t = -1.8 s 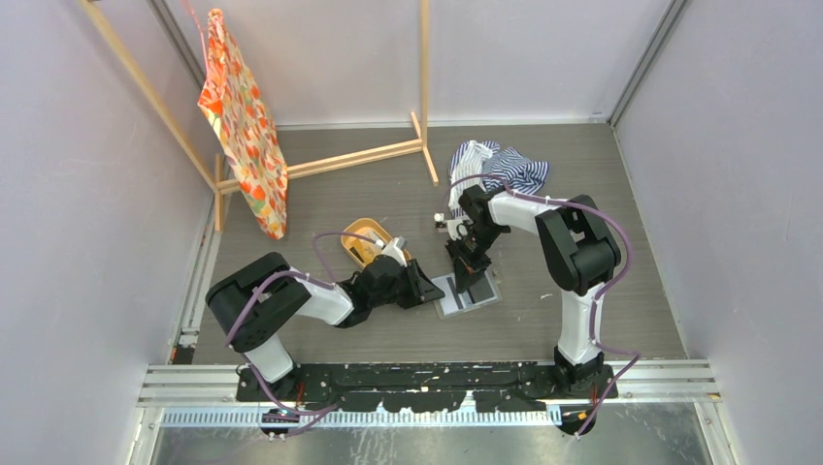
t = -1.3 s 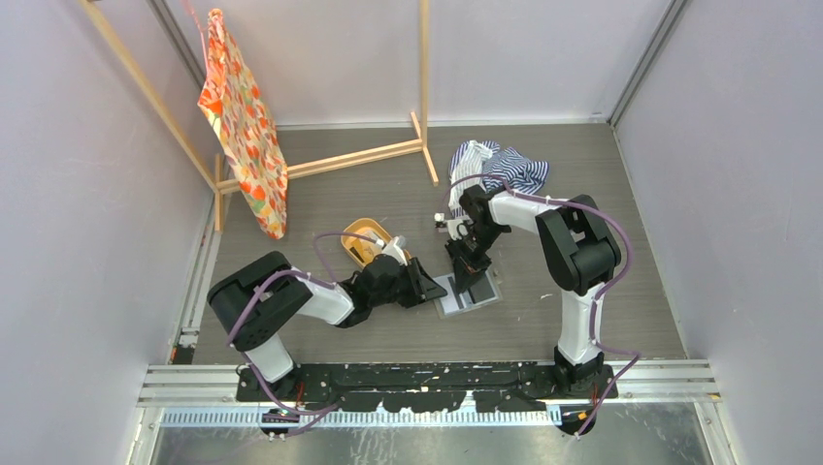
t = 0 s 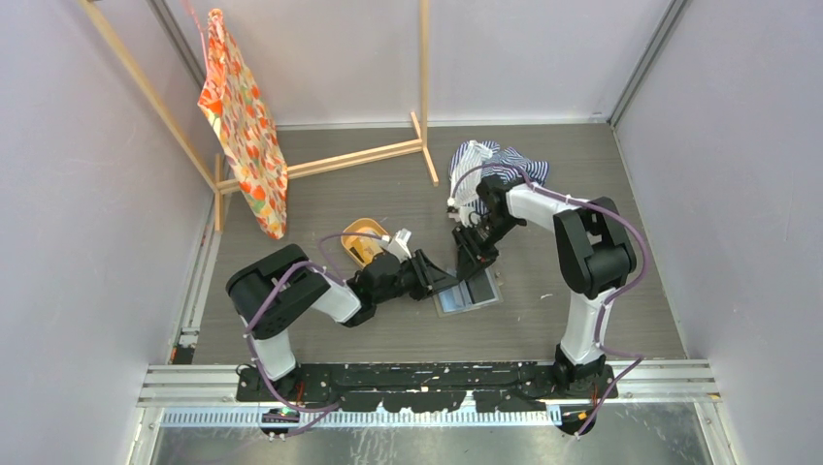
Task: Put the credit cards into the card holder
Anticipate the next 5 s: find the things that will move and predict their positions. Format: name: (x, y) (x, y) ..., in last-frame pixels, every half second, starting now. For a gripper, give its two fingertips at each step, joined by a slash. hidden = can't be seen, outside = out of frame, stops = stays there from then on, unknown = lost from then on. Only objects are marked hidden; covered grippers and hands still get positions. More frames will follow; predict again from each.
robot's left gripper: (453, 283)/(457, 279) (459, 278)/(465, 274) (460, 282)/(466, 278) (450, 282)/(457, 278) (442, 278)/(450, 276) (442, 277)/(449, 275) (427, 269)/(435, 267) (369, 243)/(393, 233) (360, 250)/(380, 244) stops
robot's right gripper: (459, 279)/(466, 278) (465, 267)/(473, 267) (466, 264)/(474, 265) (478, 262)/(488, 260) (479, 263)/(485, 257) (477, 281)/(478, 280) (479, 279)/(481, 278) (472, 262)/(475, 256) stops

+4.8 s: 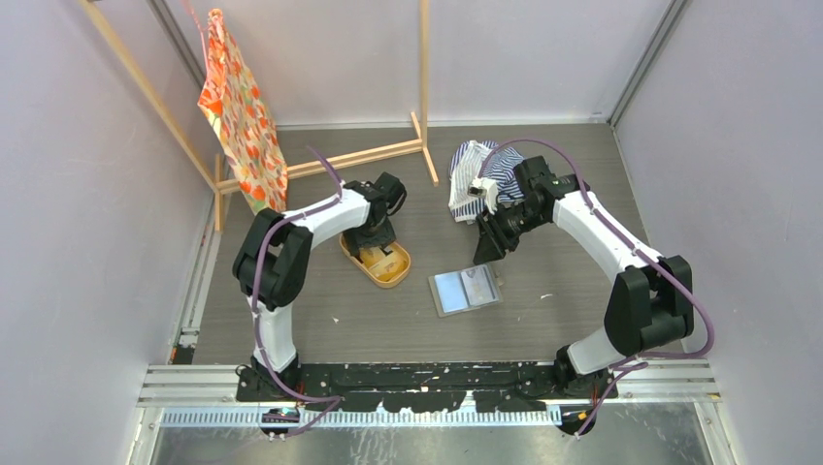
orange credit card: (387, 266) (384, 268) (377, 274) (375, 275) (373, 276) (374, 276) (376, 275) (381, 272) (387, 269) (388, 272) (392, 278)
robot's left gripper: (358, 254)/(381, 246) (359, 255)/(373, 249) (352, 259)/(365, 255) (342, 265)/(353, 262) (338, 257)/(356, 252) (323, 277)/(350, 268) (311, 278)/(335, 267) (314, 284)/(336, 273) (339, 275)/(360, 267) (356, 269)/(371, 266) (352, 269)/(367, 267)
robot's right gripper: (475, 261)/(479, 256) (475, 262)/(479, 257) (475, 262)/(479, 257) (475, 262)/(479, 257) (434, 278)/(441, 264) (383, 261)/(395, 246) (385, 256)/(386, 255) (394, 220)/(394, 220) (392, 237)/(392, 237) (393, 243)/(393, 242) (394, 259)/(396, 253)

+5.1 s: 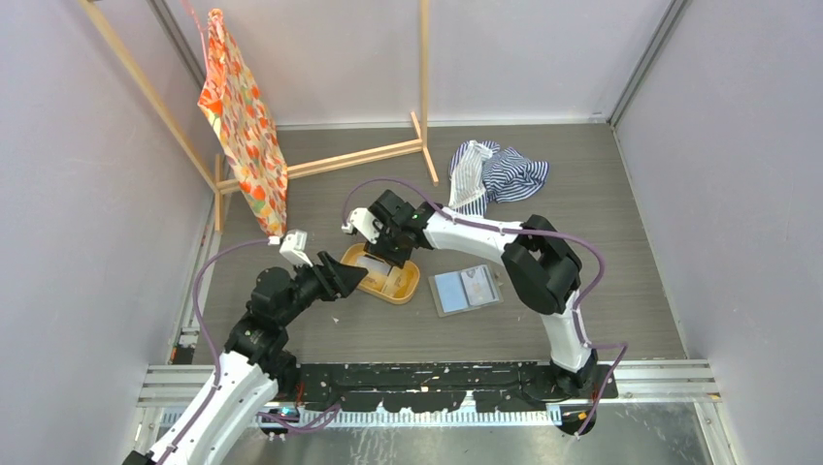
robot's left gripper: (350, 271)/(365, 269) (350, 275)/(366, 272) (366, 268)/(376, 265) (374, 269)/(388, 260) (378, 272)/(393, 261) (382, 265)/(397, 256) (380, 263)/(399, 260) (389, 262)/(407, 259) (390, 263)/(406, 259) stops
robot's right gripper: (391, 263)/(395, 251) (396, 259)/(402, 247) (413, 264)/(414, 264) (415, 253)/(415, 253) (408, 252)/(408, 252) stops

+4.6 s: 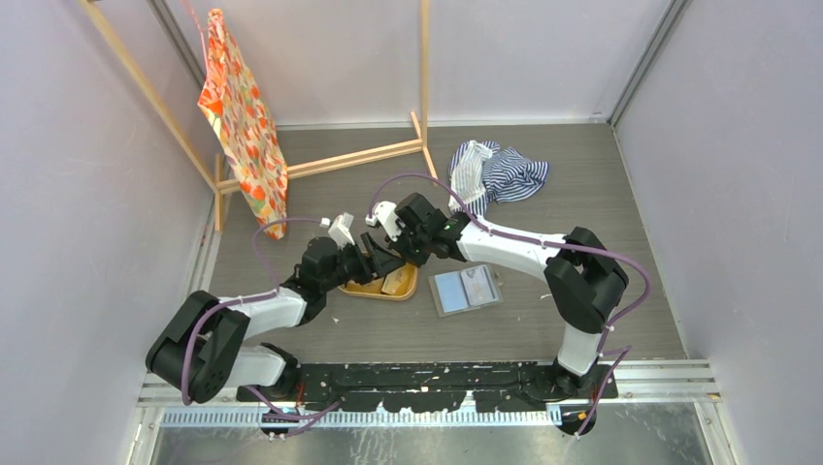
orange credit card: (391, 280) (380, 279) (383, 270) (386, 269) (384, 270) (403, 279) (430, 287) (446, 289) (457, 290) stops
robot's left gripper: (391, 266)/(404, 261) (394, 267)/(402, 262) (396, 279)/(402, 275) (389, 278)/(390, 277) (377, 278)/(378, 278) (394, 281)/(394, 281) (447, 298)/(448, 298) (450, 298)/(450, 298) (455, 294)/(456, 294) stops
robot's right gripper: (406, 256)/(406, 256) (407, 256)/(407, 256) (404, 254)/(405, 253) (403, 254)/(404, 254) (399, 258)/(403, 251) (434, 236)/(442, 221) (477, 257)/(482, 250) (482, 269)/(486, 266) (483, 275)/(487, 273) stops

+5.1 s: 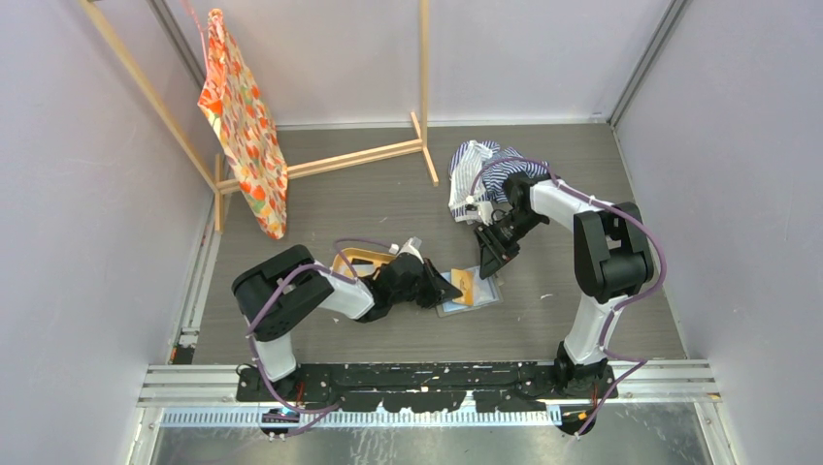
robot's left gripper: (459, 292)/(460, 292) (461, 292)/(463, 291) (462, 293)/(468, 289) (460, 293)/(471, 287) (454, 294)/(471, 288) (449, 294)/(467, 290) (448, 295)/(470, 294) (455, 295)/(478, 295) (450, 294)/(474, 294) (450, 293)/(474, 293) (459, 292)/(482, 293)
robot's right gripper: (481, 277)/(486, 275) (481, 277)/(485, 275) (480, 278)/(484, 275) (478, 278)/(482, 276) (478, 277)/(482, 275) (478, 277)/(482, 275) (477, 276)/(480, 274) (475, 273)/(478, 272) (475, 271)/(478, 270) (469, 266)/(473, 266) (472, 263)/(476, 263)

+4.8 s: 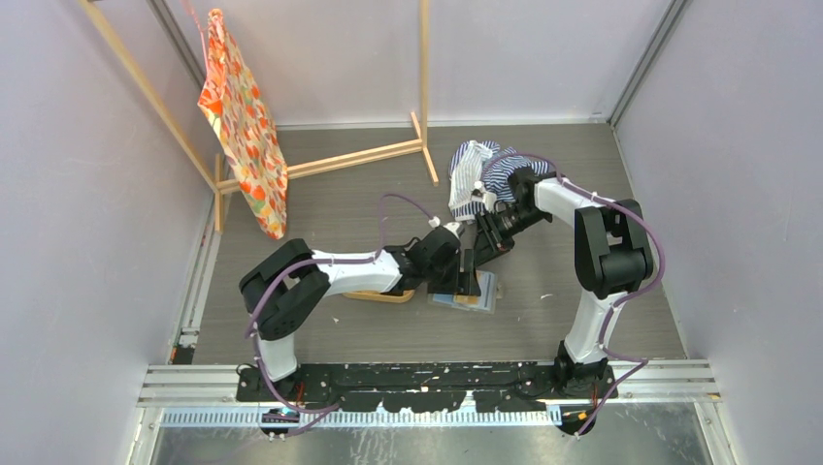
clear card holder with blue pockets: (463, 290) (465, 290) (468, 291) (478, 293) (486, 295) (486, 295) (486, 295) (485, 295) (487, 297) (493, 298) (494, 298)
orange credit card: (467, 288) (470, 288) (476, 288) (487, 291) (495, 294) (495, 294) (495, 294) (495, 294) (499, 295) (505, 297) (505, 297)
robot's left gripper: (456, 291)/(479, 292) (460, 292)/(483, 294) (464, 285)/(486, 287) (477, 288)/(496, 289) (481, 289)/(502, 292) (484, 286)/(504, 288) (482, 286)/(502, 288) (480, 287)/(499, 289) (487, 291)/(504, 292) (494, 294)/(511, 295) (488, 280)/(508, 285)
robot's right gripper: (471, 264)/(475, 264) (474, 262)/(478, 262) (476, 261)/(480, 261) (477, 260)/(481, 260) (480, 261)/(484, 261) (522, 267)/(523, 266) (522, 287)/(522, 287) (522, 289)/(522, 289) (515, 289)/(516, 289) (515, 285)/(516, 284) (528, 268)/(529, 266)

